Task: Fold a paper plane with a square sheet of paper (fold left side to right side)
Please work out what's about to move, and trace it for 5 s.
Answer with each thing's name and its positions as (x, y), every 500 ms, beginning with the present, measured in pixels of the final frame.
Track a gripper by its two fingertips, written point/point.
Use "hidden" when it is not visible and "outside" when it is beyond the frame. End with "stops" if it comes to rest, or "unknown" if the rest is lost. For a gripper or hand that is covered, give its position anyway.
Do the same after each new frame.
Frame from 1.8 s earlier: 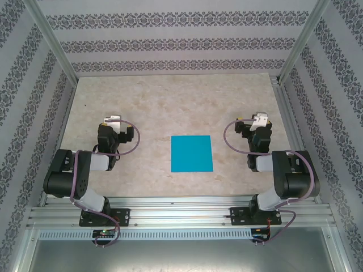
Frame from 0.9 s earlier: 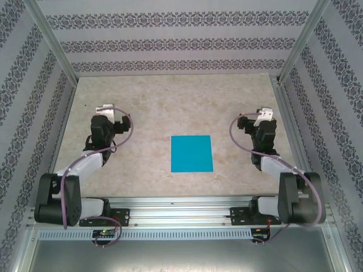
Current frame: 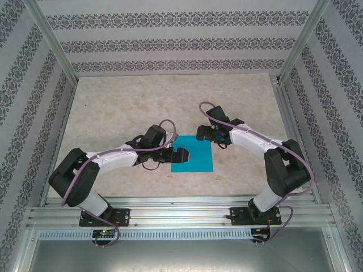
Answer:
blue square paper sheet: (192, 154) (192, 154) (192, 154) (191, 153) (188, 152) (187, 145) (187, 134) (187, 123) (189, 117) (191, 129) (181, 144)
robot's left gripper: (176, 160)/(188, 159) (177, 166)/(190, 164) (176, 166)/(190, 165) (176, 166)/(190, 165) (176, 166)/(190, 164) (163, 143)/(176, 141) (156, 133)/(164, 130) (168, 115)/(171, 118) (176, 119)/(176, 120) (176, 125)/(176, 125) (161, 148)/(161, 148)
robot's right gripper: (201, 136)/(219, 139) (195, 143)/(214, 145) (194, 145)/(211, 147) (191, 147)/(207, 148) (187, 149)/(197, 150) (194, 145)/(198, 147) (199, 124)/(201, 125) (194, 115)/(193, 114) (194, 114)/(193, 113) (204, 114)/(208, 115) (206, 134)/(215, 138)

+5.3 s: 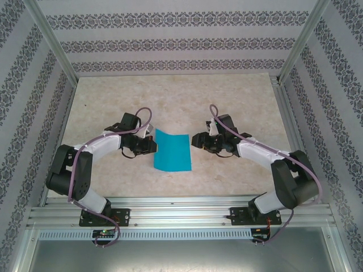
blue square paper sheet: (172, 152) (173, 151) (175, 151) (175, 151) (176, 151) (176, 151) (177, 151) (179, 150) stops
robot's left gripper: (157, 151)/(157, 151) (158, 150)/(162, 149) (162, 147)/(167, 146) (165, 149)/(169, 148) (166, 150)/(170, 149) (167, 150)/(171, 149) (160, 144)/(167, 143) (161, 158)/(170, 155) (166, 156)/(175, 154) (167, 156)/(177, 155) (167, 156)/(178, 155)
robot's right gripper: (191, 143)/(198, 146) (184, 152)/(188, 154) (183, 149)/(188, 152) (172, 134)/(178, 138) (165, 135)/(170, 140) (165, 139)/(166, 139) (174, 140)/(174, 140) (179, 140)/(179, 140) (182, 139)/(182, 139) (184, 140)/(185, 141) (188, 137)/(193, 139)

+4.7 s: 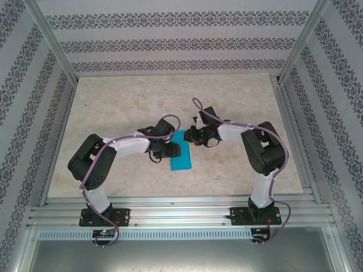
robot's right gripper: (184, 140)/(186, 141) (192, 139)/(197, 141) (195, 145)/(200, 147) (195, 146)/(200, 148) (194, 147)/(199, 149) (193, 149)/(198, 151) (193, 148)/(197, 150) (191, 150)/(194, 151) stops

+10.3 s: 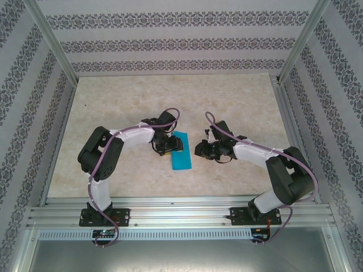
robot's left gripper: (171, 154)/(180, 151) (171, 154)/(181, 151) (171, 154)/(181, 151) (171, 154)/(181, 151) (171, 147)/(183, 143) (167, 153)/(177, 150) stops
robot's right gripper: (195, 154)/(198, 155) (194, 155)/(197, 156) (193, 155)/(195, 156) (185, 156)/(187, 157) (185, 157)/(187, 158) (185, 156)/(187, 157) (185, 156)/(187, 157) (189, 149)/(192, 151) (198, 150)/(202, 152) (198, 151)/(202, 152) (190, 155)/(192, 156)

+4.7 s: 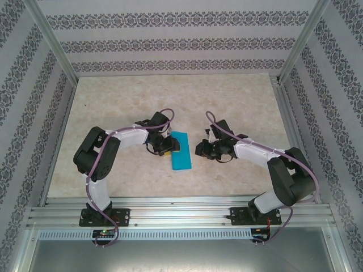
robot's left gripper: (171, 154)/(178, 151) (171, 154)/(178, 151) (171, 154)/(178, 151) (171, 154)/(178, 151) (171, 154)/(178, 151) (171, 154)/(178, 151) (171, 154)/(178, 151) (169, 142)/(176, 140) (177, 147)/(181, 146) (173, 152)/(177, 150) (173, 152)/(177, 151)
robot's right gripper: (196, 153)/(199, 155) (187, 154)/(189, 155) (184, 156)/(186, 157) (185, 157)/(187, 158) (186, 157)/(188, 157) (186, 157)/(188, 157) (186, 157)/(188, 157) (186, 157)/(188, 157) (186, 157)/(188, 157) (185, 157)/(188, 158) (184, 153)/(187, 154)

